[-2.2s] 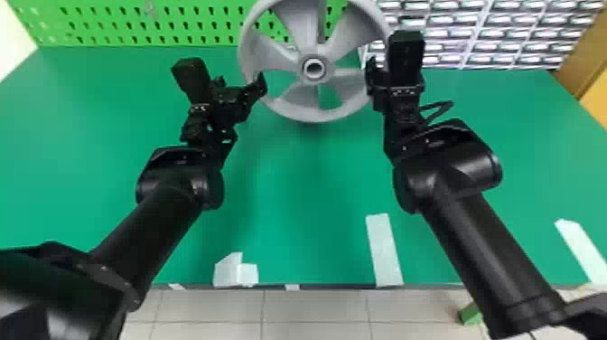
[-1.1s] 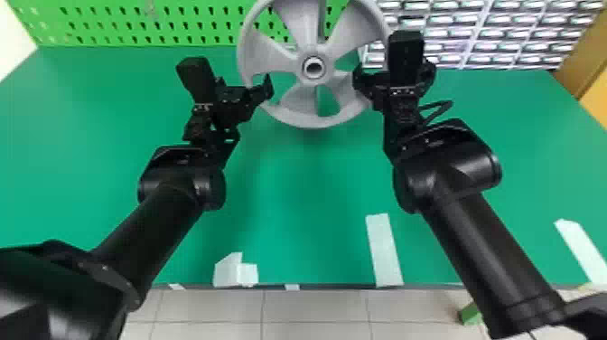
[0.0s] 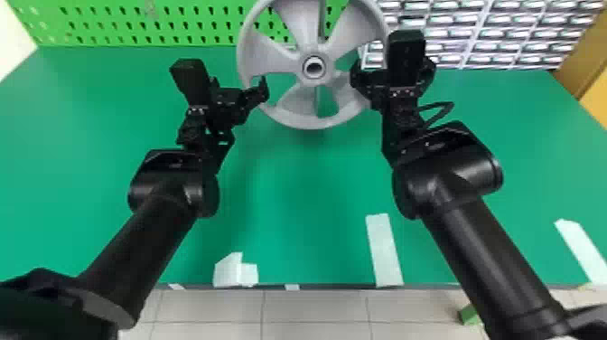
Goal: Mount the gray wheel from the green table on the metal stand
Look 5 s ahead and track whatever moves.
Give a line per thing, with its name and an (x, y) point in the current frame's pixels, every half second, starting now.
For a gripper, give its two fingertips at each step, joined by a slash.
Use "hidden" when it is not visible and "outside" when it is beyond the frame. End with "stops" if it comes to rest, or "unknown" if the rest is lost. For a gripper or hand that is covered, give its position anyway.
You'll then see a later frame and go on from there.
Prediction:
robot's left gripper: (218, 74)/(264, 74) (216, 71)/(264, 72) (216, 71)/(264, 73) (205, 78)/(255, 80) (181, 90)/(233, 89) (166, 98)/(219, 97) (154, 104)/(208, 103) (149, 112)/(204, 111) (148, 121)/(203, 121) stops
robot's right gripper: (365, 55)/(424, 51) (365, 54)/(426, 50) (367, 56)/(429, 54) (365, 64)/(429, 63) (366, 72)/(429, 69) (363, 87)/(423, 81) (359, 100)/(415, 92) (357, 112)/(411, 102) (360, 122)/(413, 114) (360, 125)/(413, 117) (365, 122)/(418, 115)

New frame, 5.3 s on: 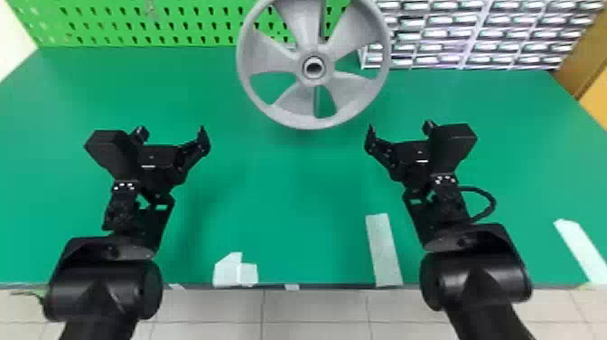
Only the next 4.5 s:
robot's left gripper: (146, 124)/(201, 124) (142, 123)/(197, 123) (142, 119)/(193, 118) stops

